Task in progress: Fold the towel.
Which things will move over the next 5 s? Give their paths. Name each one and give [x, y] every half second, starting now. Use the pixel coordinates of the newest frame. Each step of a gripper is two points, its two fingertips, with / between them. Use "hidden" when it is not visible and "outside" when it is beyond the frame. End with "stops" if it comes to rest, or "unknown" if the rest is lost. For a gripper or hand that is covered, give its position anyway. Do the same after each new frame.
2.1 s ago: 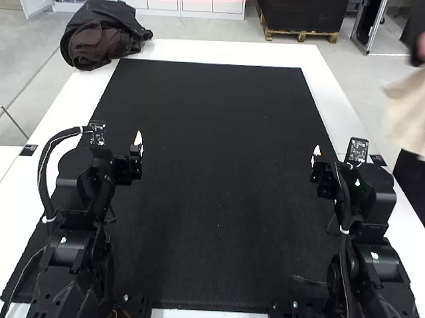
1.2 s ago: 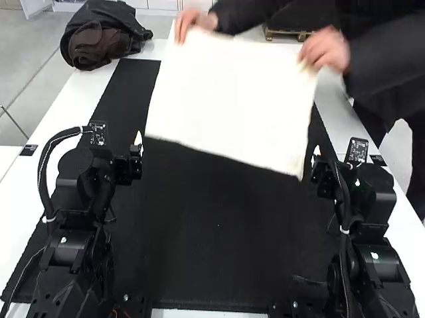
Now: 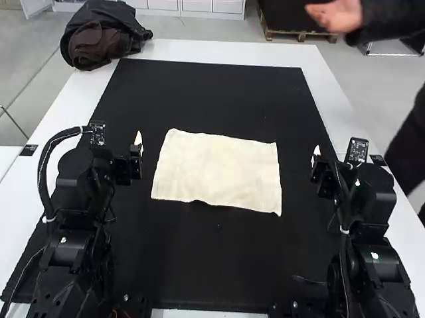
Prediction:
robot's left gripper: [106, 135]/[139, 135] [106, 135]/[139, 135] [106, 135]/[139, 135] [106, 135]/[139, 135] [100, 119]/[136, 121] [62, 55]/[105, 54] [99, 31]/[134, 36] [124, 107]/[152, 110] [138, 146]/[163, 146] [153, 138]/[176, 139] [154, 140]/[176, 141]
robot's right gripper: [320, 147]/[354, 150] [320, 147]/[354, 150] [320, 147]/[354, 150] [319, 147]/[354, 150] [323, 131]/[359, 132] [342, 67]/[391, 59] [305, 69]/[335, 65] [294, 112]/[320, 110] [287, 143]/[311, 140] [272, 146]/[294, 142] [268, 147]/[290, 143]

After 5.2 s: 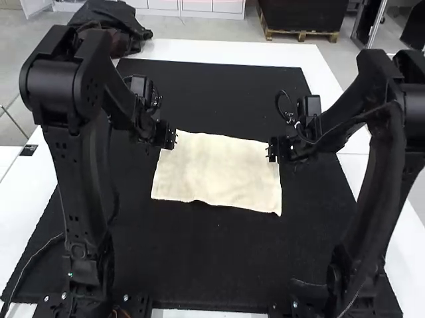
robot's left gripper: [154, 137]/[176, 138] [154, 140]/[176, 142] [154, 139]/[176, 142] [153, 140]/[175, 142] [153, 143]/[174, 145] [164, 144]/[164, 144] [164, 139]/[164, 139] [163, 137]/[163, 137] [163, 128]/[163, 128] [155, 130]/[155, 130] [152, 133]/[152, 133]
robot's right gripper: [268, 151]/[289, 147] [266, 150]/[286, 146] [265, 151]/[285, 148] [262, 149]/[282, 145] [262, 151]/[282, 148] [273, 148]/[273, 148] [273, 149]/[273, 149] [272, 149]/[272, 149] [273, 146]/[273, 146] [280, 146]/[280, 146] [281, 147]/[281, 147]

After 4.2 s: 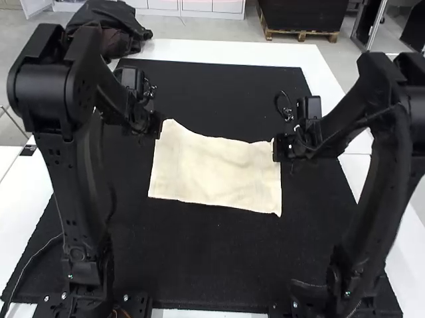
cream towel: [215, 170] [215, 174] [215, 178] [215, 181] [215, 187] [215, 192] stops
robot's left gripper: [159, 127]/[159, 127] [154, 133]/[154, 133] [151, 137]/[151, 137] [149, 144]/[149, 144] [147, 160]/[147, 160] [144, 175]/[146, 175] [128, 163]/[154, 168] [116, 157]/[143, 160] [116, 159]/[143, 162] [115, 151]/[143, 154] [115, 151]/[143, 154]
robot's right gripper: [274, 144]/[274, 144] [280, 148]/[280, 148] [281, 151]/[281, 151] [282, 160]/[282, 160] [282, 181]/[282, 181] [282, 190]/[287, 189] [290, 184]/[306, 183] [285, 173]/[307, 171] [278, 179]/[299, 176] [274, 188]/[295, 186] [263, 192]/[283, 189]

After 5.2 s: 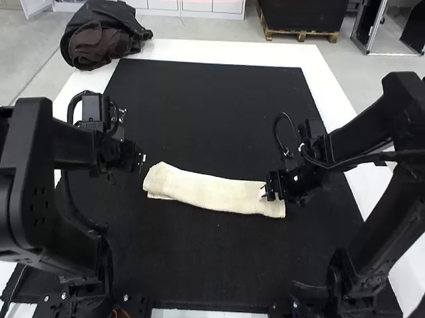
cream towel: [214, 193] [214, 193] [215, 192] [216, 189] [217, 186] [211, 184] [203, 183] [196, 182] [188, 182] [183, 183] [181, 183]
robot's left gripper: [115, 150]/[143, 154] [115, 150]/[143, 154] [115, 150]/[143, 154] [116, 151]/[143, 155] [116, 151]/[143, 155] [116, 150]/[143, 154] [115, 149]/[143, 153] [115, 149]/[142, 152] [115, 155]/[143, 157] [113, 152]/[141, 154] [105, 152]/[134, 153]
robot's right gripper: [261, 194]/[280, 191] [261, 194]/[281, 190] [272, 194]/[272, 194] [279, 179]/[279, 179] [269, 159]/[269, 159] [243, 159]/[243, 159] [216, 153]/[216, 153] [194, 154]/[194, 154] [175, 161]/[175, 161] [164, 158]/[164, 158] [158, 157]/[162, 155]

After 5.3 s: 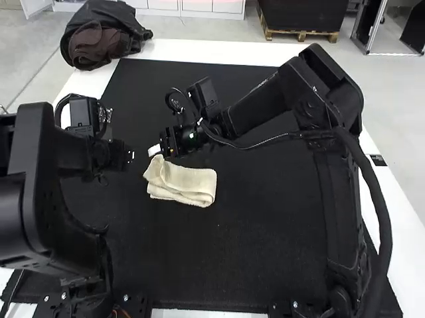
robot's right gripper: [150, 150]/[164, 145] [160, 131]/[173, 127] [180, 149]/[180, 149] [179, 150]/[179, 150] [176, 163]/[176, 163] [177, 183]/[177, 183] [175, 180]/[175, 180] [173, 170]/[173, 170] [158, 162]/[158, 162] [159, 168]/[159, 168] [162, 148]/[162, 148]

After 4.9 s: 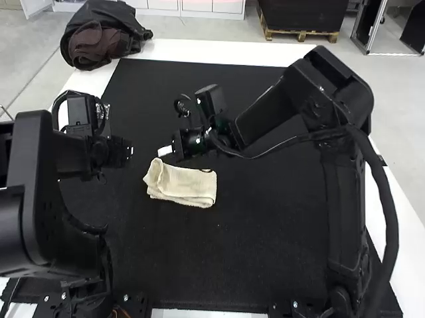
robot's left gripper: [100, 146]/[130, 146] [100, 146]/[130, 146] [100, 147]/[130, 147] [100, 147]/[130, 147] [100, 147]/[130, 147] [100, 147]/[130, 147] [101, 147]/[130, 147] [98, 131]/[128, 130] [105, 93]/[135, 94] [120, 46]/[153, 50] [103, 8]/[143, 14]
robot's right gripper: [160, 148]/[160, 148] [165, 154]/[165, 154] [168, 169]/[168, 169] [165, 175]/[165, 175] [159, 174]/[159, 174] [155, 178]/[155, 178] [155, 183]/[155, 183] [156, 157]/[156, 157] [186, 72]/[186, 72] outside outside

